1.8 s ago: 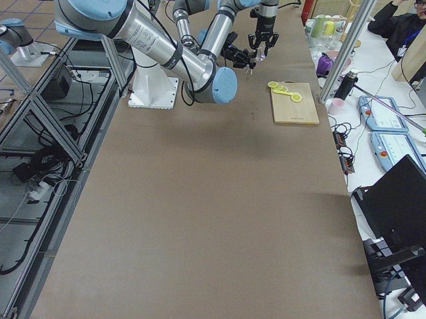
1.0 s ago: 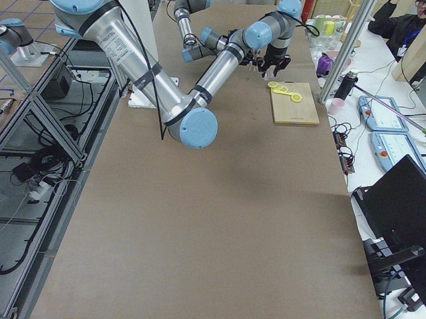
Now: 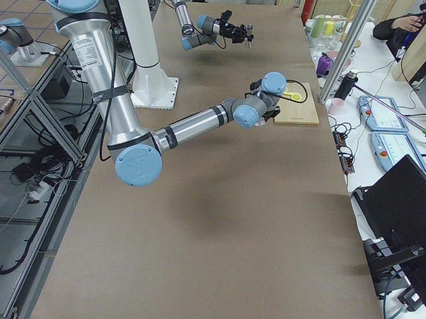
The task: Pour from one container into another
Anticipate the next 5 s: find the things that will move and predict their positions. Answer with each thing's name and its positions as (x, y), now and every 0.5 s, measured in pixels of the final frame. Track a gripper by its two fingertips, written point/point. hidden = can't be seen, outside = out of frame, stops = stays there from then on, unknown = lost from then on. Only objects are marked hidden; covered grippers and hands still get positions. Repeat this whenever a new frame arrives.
metal jigger: (250, 36) (244, 32) (239, 27) (234, 23) (230, 19) (233, 22) (236, 24) (240, 26) (242, 27) (244, 28) (247, 30)
robot's left gripper: (253, 38)/(252, 41) (249, 34)/(247, 36) (243, 30)/(242, 32) (237, 26)/(237, 28) (233, 23)/(233, 24) (232, 22)/(232, 23) (234, 23)/(234, 25) (242, 27)/(242, 28) (247, 26)/(248, 27) (249, 27)/(250, 29) (249, 30)/(250, 31)
robot's right gripper: (255, 123)/(265, 121) (256, 134)/(266, 133) (256, 144)/(266, 143) (253, 151)/(264, 151) (249, 157)/(259, 157) (248, 156)/(258, 157) (248, 158)/(258, 158) (249, 159)/(258, 160) (249, 160)/(258, 160) (247, 159)/(259, 160) (244, 158)/(262, 159)

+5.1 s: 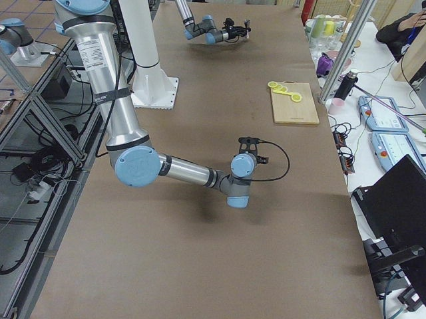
robot's left gripper: (249, 30)/(250, 31) (249, 30)/(251, 32) (248, 30)/(251, 33) (246, 29)/(251, 34) (242, 27)/(247, 33) (239, 27)/(242, 34) (235, 32)/(237, 39) (232, 39)/(233, 49) (241, 39)/(239, 49) (256, 34)/(252, 41) (252, 22)/(252, 27)
robot's right gripper: (244, 157)/(263, 158) (255, 151)/(274, 153) (270, 140)/(288, 148) (288, 140)/(303, 155) (290, 148)/(299, 167) (281, 164)/(284, 185) (275, 186)/(269, 207) (268, 193)/(261, 212) (263, 188)/(256, 208) (263, 185)/(256, 205) (254, 192)/(246, 212)

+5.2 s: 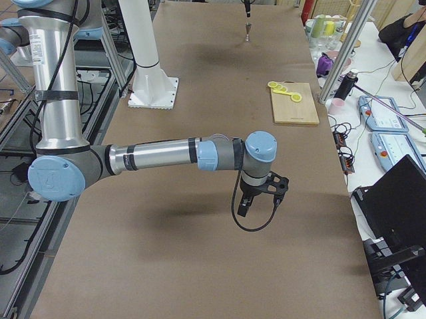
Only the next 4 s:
robot's left gripper: (248, 16)/(249, 20) (238, 3)/(238, 8) (234, 2)/(232, 7) outside/(230, 3) outside outside outside outside outside

